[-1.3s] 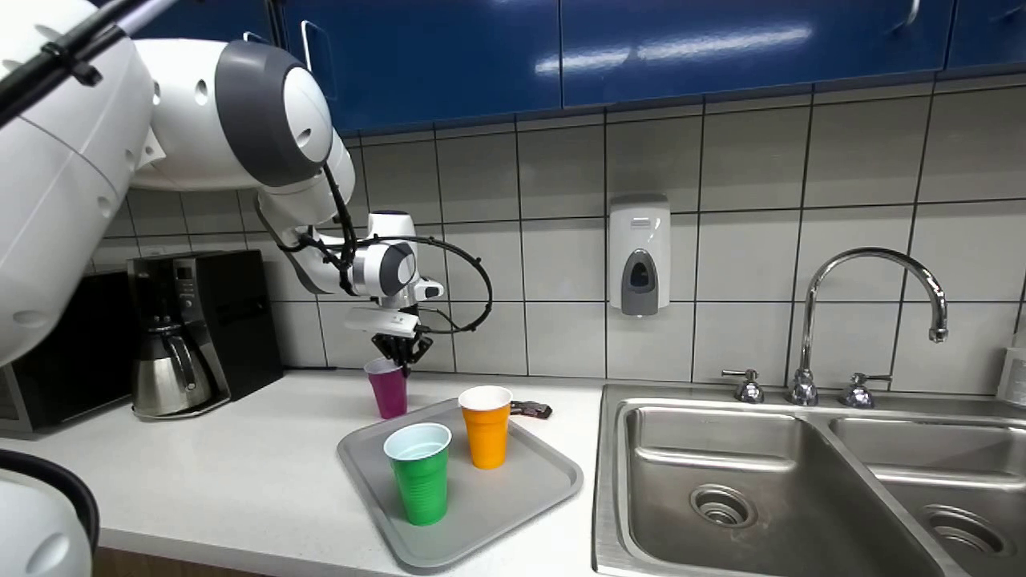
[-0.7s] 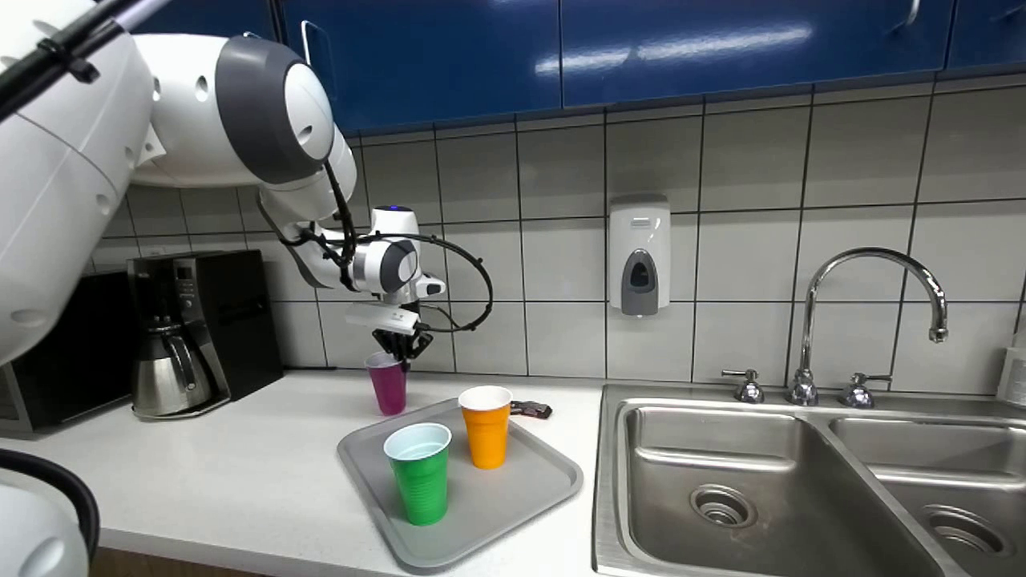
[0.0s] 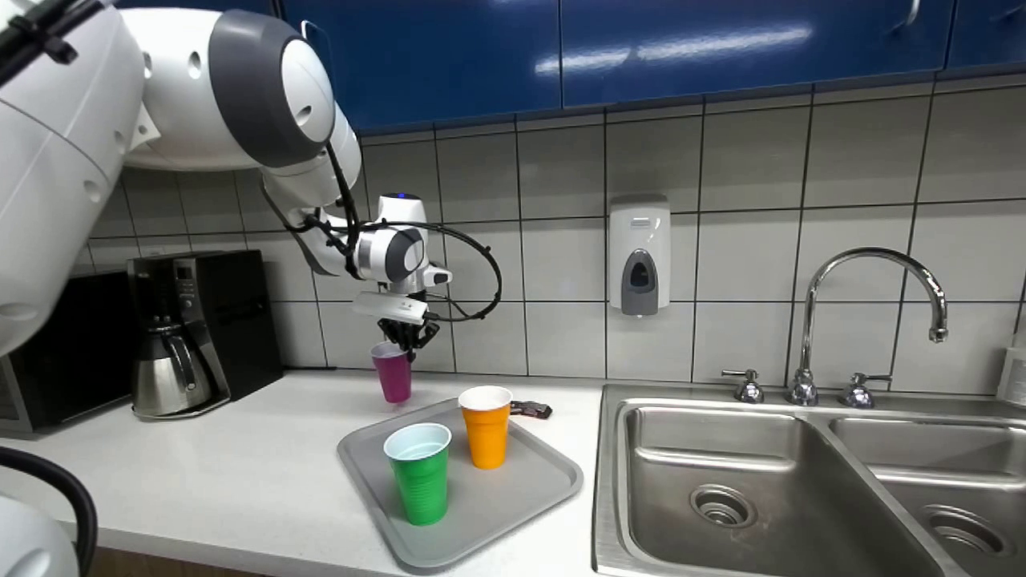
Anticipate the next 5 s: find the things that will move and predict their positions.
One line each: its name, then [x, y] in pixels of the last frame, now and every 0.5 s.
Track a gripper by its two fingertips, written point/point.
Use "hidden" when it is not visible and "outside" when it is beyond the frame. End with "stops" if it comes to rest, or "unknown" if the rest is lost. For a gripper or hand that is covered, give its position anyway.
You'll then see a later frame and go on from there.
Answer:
purple plastic cup: [393, 372] [394, 372] [401, 379] [396, 392] [391, 403] [390, 410] stops
gripper: [412, 360]/[410, 360] [414, 359]/[412, 359] [424, 363]/[422, 363] [419, 374]/[417, 374] [415, 386]/[413, 386] [413, 393]/[411, 393] [419, 397]/[405, 398] [434, 392]/[395, 394] [447, 377]/[400, 380] [449, 371]/[401, 374] [451, 366]/[403, 371]

